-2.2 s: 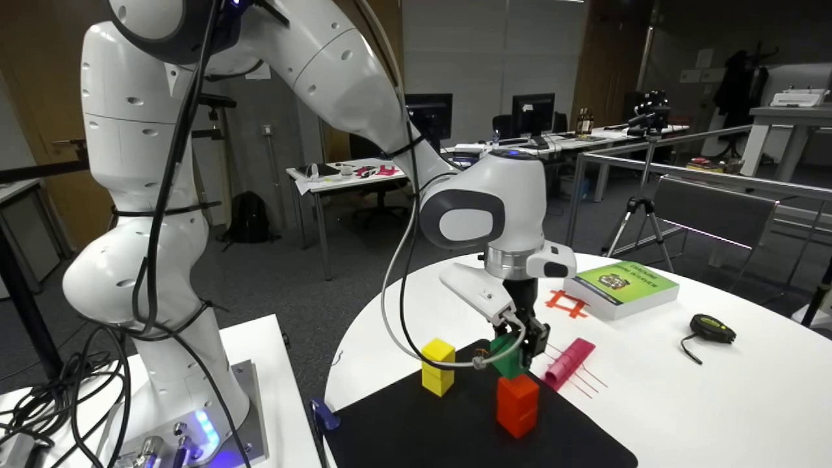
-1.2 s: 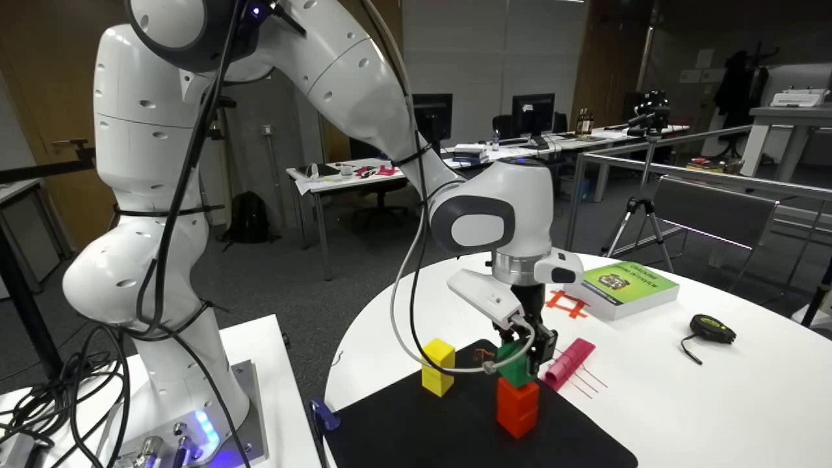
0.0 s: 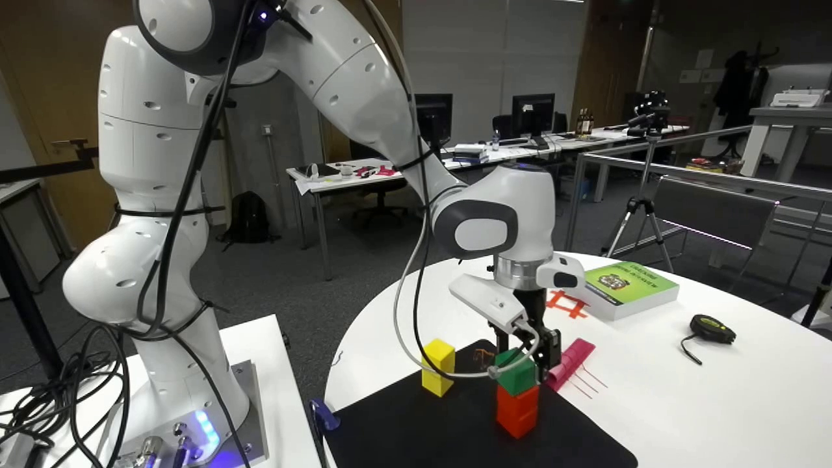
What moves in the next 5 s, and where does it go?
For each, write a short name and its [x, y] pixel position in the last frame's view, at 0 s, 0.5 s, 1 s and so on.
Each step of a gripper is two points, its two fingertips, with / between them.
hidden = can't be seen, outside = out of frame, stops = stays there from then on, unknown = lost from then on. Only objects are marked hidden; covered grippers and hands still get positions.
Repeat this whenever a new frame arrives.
gripper: [540, 381]/[505, 354] [550, 360]/[512, 333] [511, 332]/[474, 308] [451, 352]/[413, 333] [455, 346]/[414, 339] [454, 355]/[417, 344] [447, 353]/[415, 338] [457, 347]/[427, 330] [464, 360]/[434, 343] [465, 364]/[434, 348] [457, 372]/[427, 357]

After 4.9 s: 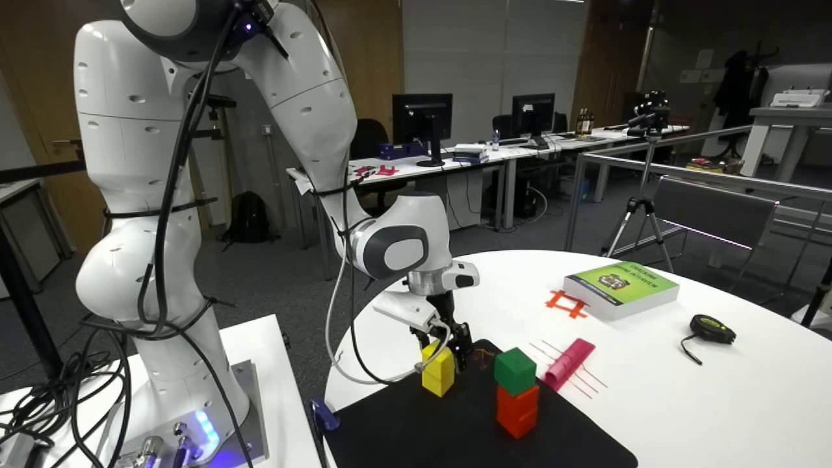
yellow cube: [438, 356] [442, 359] [449, 322] [483, 287] [503, 286] [502, 323] [499, 330] [502, 330] [504, 330] stops
gripper: [460, 369]/[428, 354] [451, 372]/[431, 362] [458, 335]/[437, 327] [491, 270]/[468, 261] [518, 310]/[494, 297] [510, 338]/[489, 322] [505, 346]/[485, 330] [507, 346]/[486, 331] [513, 345]/[490, 330] stops

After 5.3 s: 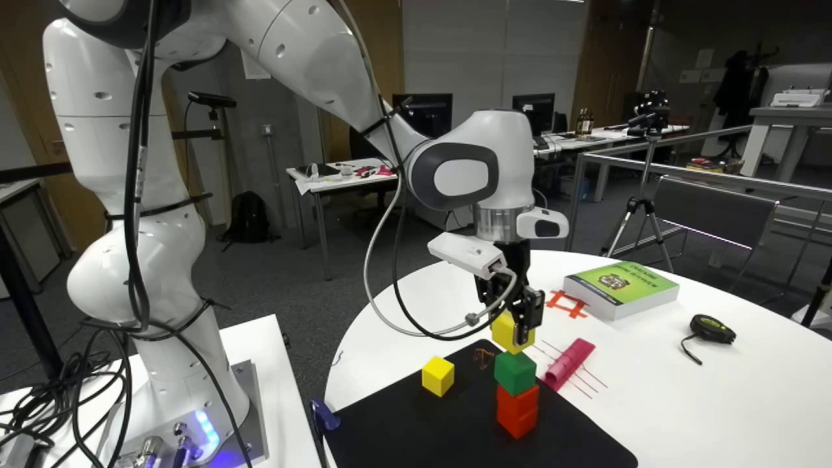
yellow cube: [512, 331] [521, 335] [521, 341] [520, 345] stops
gripper: [520, 346]/[498, 332] [530, 351]/[507, 336] [529, 356]/[506, 341] [528, 360]/[504, 345] stops

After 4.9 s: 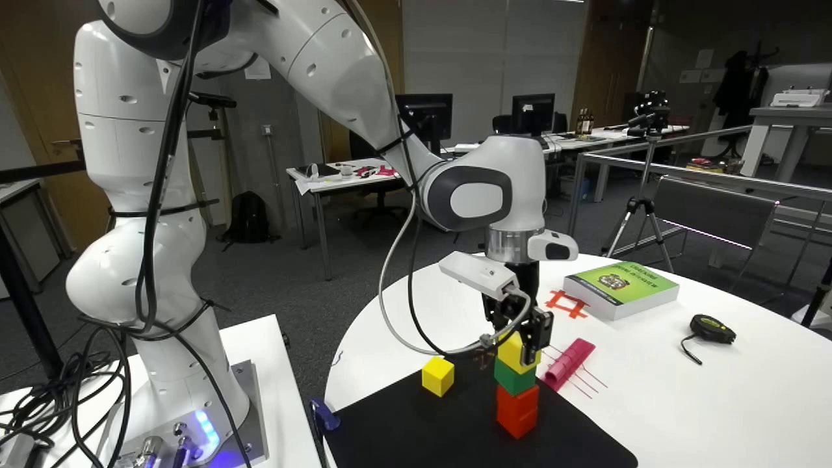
gripper: [527, 366]/[504, 350] [535, 365]/[498, 342] [545, 341]/[505, 321] [503, 318]/[463, 302] [446, 326]/[409, 315] [453, 340]/[416, 330] [453, 342]/[416, 332] [451, 359]/[416, 345] [443, 375]/[412, 358] [450, 378]/[419, 361] [458, 381]/[431, 366]

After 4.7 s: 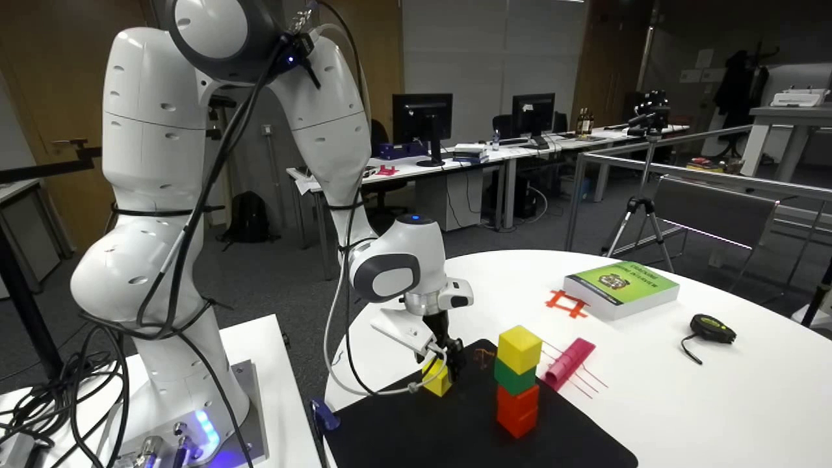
yellow cube: [438, 377] [440, 379] [440, 375] [440, 342] [455, 285] [482, 265] [503, 294] [504, 296] [506, 297] [507, 304] [512, 310]
gripper: [453, 379]/[422, 362] [457, 380]/[435, 369] [456, 382]/[437, 372] [453, 344]/[435, 336] [475, 281]/[456, 273] [504, 270]/[482, 263] [524, 304]/[504, 291] [527, 305]/[507, 293] [526, 305]/[505, 293] [528, 309]/[507, 296] [533, 319]/[511, 306]

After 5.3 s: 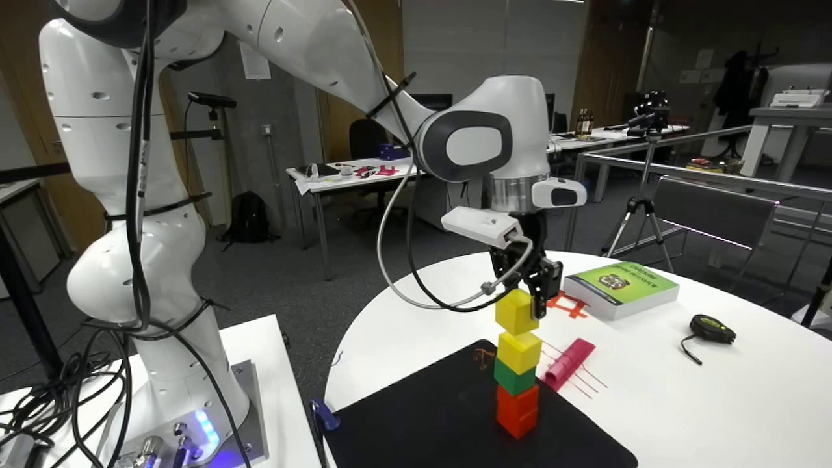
gripper: [539, 320]/[516, 307] [542, 321]/[518, 309] [543, 324]/[518, 311] [541, 323]/[517, 309] [541, 329]/[517, 314] [546, 332]/[522, 317] [546, 333]/[522, 319] [548, 334]/[519, 317] [556, 332]/[514, 308] [563, 268]/[521, 248] [561, 168]/[518, 158]

